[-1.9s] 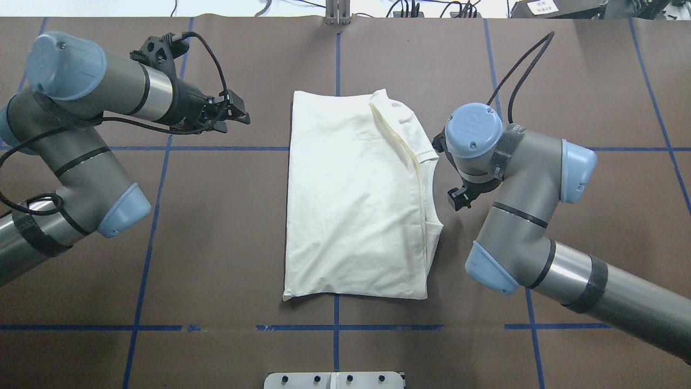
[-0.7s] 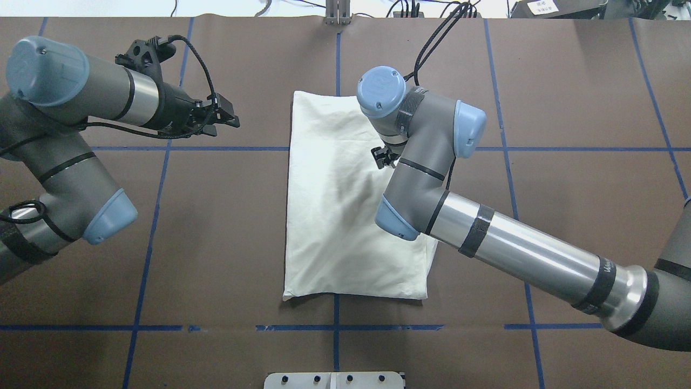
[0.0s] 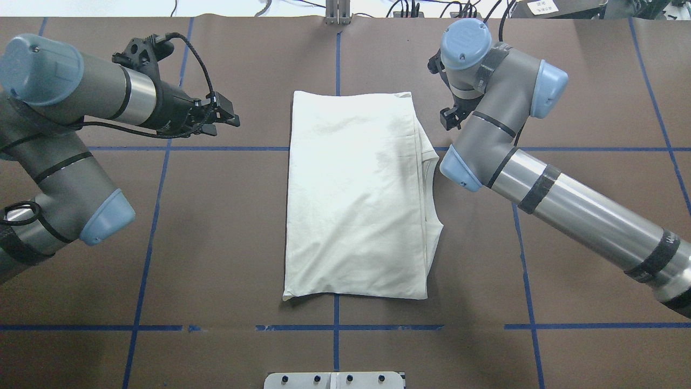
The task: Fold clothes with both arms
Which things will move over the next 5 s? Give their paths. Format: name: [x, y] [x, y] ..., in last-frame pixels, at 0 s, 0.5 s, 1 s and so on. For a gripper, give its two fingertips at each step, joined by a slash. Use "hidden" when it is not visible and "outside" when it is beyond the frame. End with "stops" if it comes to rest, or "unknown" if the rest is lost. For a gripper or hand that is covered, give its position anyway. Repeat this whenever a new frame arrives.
robot's right gripper: [458, 127]/[491, 106] [444, 131]/[482, 115] [415, 194]/[458, 203] [394, 255]/[426, 278] [390, 277]/[415, 298] [398, 270]/[421, 290] [402, 273]/[424, 292] [403, 275]/[423, 292] [406, 277]/[420, 289] [400, 275]/[413, 287] [403, 277]/[411, 284]

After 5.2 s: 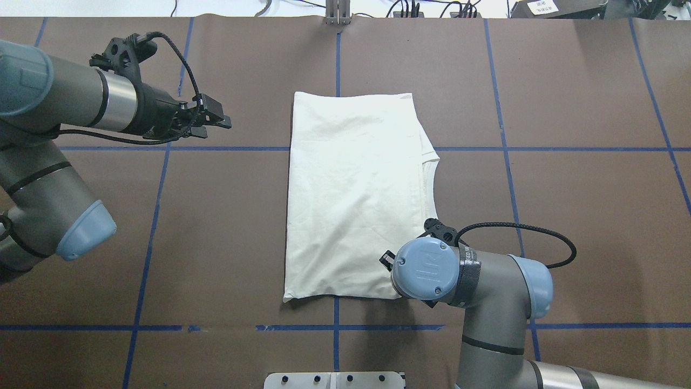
white shirt: [361, 198] [362, 201] [363, 203] [363, 203] [363, 203] [363, 203] [363, 203] [365, 210] [369, 228] [374, 245] [377, 223]
robot's left gripper: [207, 133]/[230, 123] [228, 156]/[250, 145] [273, 247]/[295, 234] [280, 289]/[302, 276] [277, 306]/[295, 296] [284, 310]/[299, 301] [292, 314]/[299, 310] [291, 304]/[291, 304] [286, 314]/[286, 314] [293, 320]/[293, 320] [315, 253]/[315, 253]
robot's right gripper: [405, 280]/[408, 282] [408, 284]/[411, 287] [410, 285]/[412, 288] [410, 284]/[412, 286] [409, 284]/[411, 286] [409, 284]/[411, 286] [409, 284]/[412, 286] [408, 286]/[411, 288] [403, 310]/[406, 313] [419, 326]/[422, 328] [428, 284]/[431, 286]

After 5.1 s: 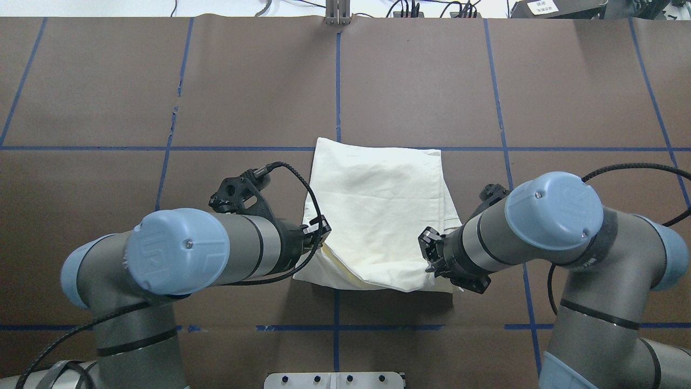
white shirt: [378, 218] [383, 208] [390, 196] [390, 187] [389, 182] stops
robot's left gripper: [317, 244]/[318, 244] [325, 201]/[326, 201] [331, 172]/[331, 172] [322, 155]/[323, 155] [314, 146]/[314, 146] [301, 124]/[318, 115] [296, 138]/[301, 135] [220, 138]/[221, 138] [53, 105]/[53, 105] outside outside
robot's right gripper: [429, 272]/[432, 275] [428, 216]/[431, 218] [428, 179]/[430, 181] [426, 155]/[428, 157] [425, 139]/[429, 141] [417, 100]/[447, 116] [423, 115]/[449, 129] [499, 125]/[528, 136] [630, 144]/[665, 147] outside outside

